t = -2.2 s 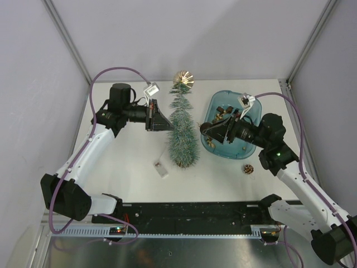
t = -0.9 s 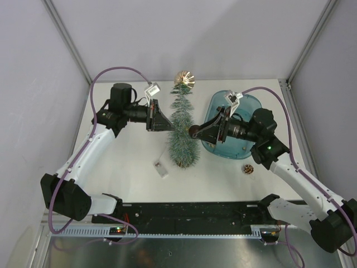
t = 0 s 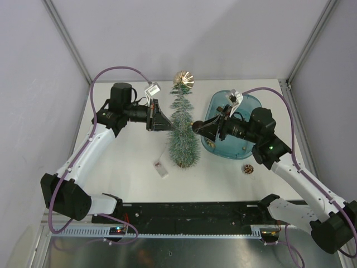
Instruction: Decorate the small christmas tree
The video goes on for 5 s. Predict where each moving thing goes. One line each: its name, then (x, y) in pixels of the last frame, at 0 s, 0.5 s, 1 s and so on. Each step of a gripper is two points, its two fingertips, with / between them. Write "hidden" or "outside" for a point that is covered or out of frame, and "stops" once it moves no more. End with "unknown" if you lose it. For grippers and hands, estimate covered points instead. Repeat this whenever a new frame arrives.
dark brown bauble: (198, 127) (200, 126) (197, 127) (193, 129) (194, 132) (197, 134) (199, 138) (200, 140) (201, 139) (200, 136) (199, 132)
robot's right gripper: (196, 129)/(200, 124) (197, 128)/(202, 123) (200, 125)/(205, 120) (192, 131)/(197, 126) (194, 130)/(199, 125) (197, 130)/(203, 126) (194, 138)/(201, 132) (193, 139)/(200, 133) (200, 133)/(211, 126) (215, 125)/(229, 121) (220, 125)/(235, 124)

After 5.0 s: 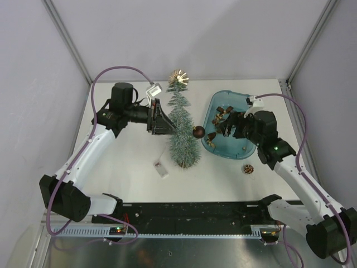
small frosted christmas tree with gold topper: (182, 125) (181, 126) (179, 127) (180, 127) (180, 127) (180, 127) (180, 126) (179, 127) (178, 129) stops
robot's left gripper: (177, 128)/(177, 132) (174, 130)/(175, 138) (168, 133)/(171, 145) (151, 128)/(159, 138) (162, 127)/(163, 133) (165, 128)/(165, 135) (169, 130)/(168, 135) (170, 134)/(169, 134) (170, 142)/(170, 142) (170, 148)/(170, 148) (170, 149)/(170, 149)
robot's right gripper: (220, 124)/(235, 124) (227, 125)/(243, 127) (228, 124)/(243, 127) (228, 124)/(244, 128) (228, 127)/(243, 131) (202, 156)/(213, 155) (186, 161)/(193, 160) (188, 158)/(191, 158) (195, 155)/(196, 155) (200, 151)/(202, 152) (217, 138)/(226, 141)

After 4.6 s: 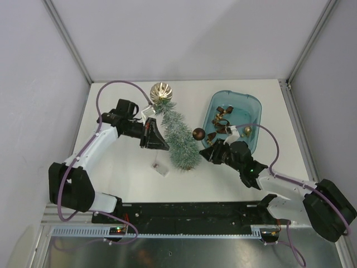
gold bauble: (247, 131) hidden hidden (247, 131) hidden hidden (234, 131) (210, 149) (207, 155) hidden hidden
robot's right gripper: (200, 151)/(203, 152) (223, 132)/(233, 136) (236, 125)/(245, 127) (245, 126)/(255, 127) (246, 131)/(252, 132) (237, 126)/(244, 126) (235, 125)/(242, 126) (205, 155)/(212, 152) (200, 155)/(208, 154) (216, 176)/(223, 176) (210, 184)/(217, 184)

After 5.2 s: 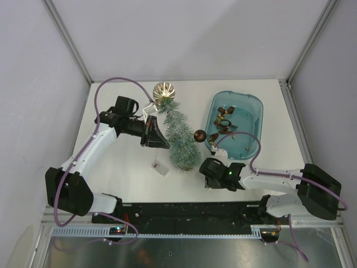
gold bauble: hidden (213, 184) (212, 183) (215, 185) (218, 187) (216, 185) (215, 185) (217, 185) (215, 180) (207, 177) (200, 161)
robot's right gripper: (207, 183)/(216, 183) (211, 181)/(224, 180) (208, 179)/(219, 177) (207, 179)/(215, 177) (216, 181)/(223, 180) (217, 175)/(229, 175) (212, 187)/(224, 184) (213, 186)/(223, 186) (211, 180)/(218, 179) (204, 177)/(211, 175) (194, 160)/(201, 157)

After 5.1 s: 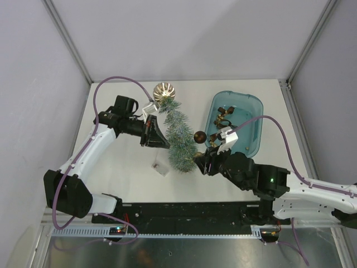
gold bauble: (199, 157) (199, 145) (197, 141) (195, 146) (194, 149) (195, 143) (192, 145) (192, 157) (222, 214) (254, 246) (255, 249)
robot's right gripper: (195, 157)/(202, 154) (195, 146)/(203, 143) (194, 141)/(201, 139) (191, 145)/(198, 143) (189, 149)/(197, 147) (189, 142)/(197, 139) (188, 144)/(196, 142) (186, 151)/(197, 148) (191, 150)/(202, 147) (209, 174)/(223, 171) (229, 136)/(241, 141)

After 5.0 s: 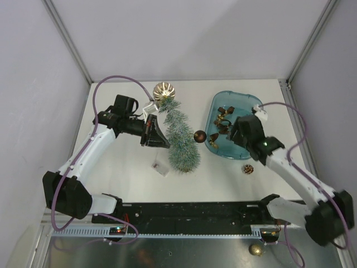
small gold bell ornament: (214, 145) (214, 144) (214, 144) (216, 145) (218, 146) (207, 164) (193, 176) (193, 159) (193, 157) (191, 157) (189, 156)
robot's right gripper: (229, 134)/(241, 139) (216, 143)/(226, 145) (212, 145)/(220, 147) (214, 143)/(220, 145) (224, 132)/(230, 133) (206, 168)/(210, 166) (188, 180)/(193, 176) (191, 159)/(196, 156) (189, 159)/(193, 155) stops

